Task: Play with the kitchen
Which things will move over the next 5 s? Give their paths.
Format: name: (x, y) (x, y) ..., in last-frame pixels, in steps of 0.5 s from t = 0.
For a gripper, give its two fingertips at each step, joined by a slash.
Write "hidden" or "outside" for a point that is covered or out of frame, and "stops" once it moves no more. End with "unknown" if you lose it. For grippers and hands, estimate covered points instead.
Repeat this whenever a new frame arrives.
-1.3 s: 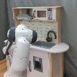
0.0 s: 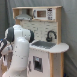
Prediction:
white toy oven door: (3, 66) (2, 65) (1, 65) (1, 64) (1, 64) (1, 64) (1, 64) (1, 64) hidden hidden hidden
robot gripper: (5, 66)/(9, 64) (3, 66)/(6, 65) (1, 66)/(3, 65) (0, 67)/(2, 66) (1, 67)/(3, 66) (2, 67)/(4, 64) (2, 65)/(5, 63) (2, 63)/(5, 61) outside outside outside

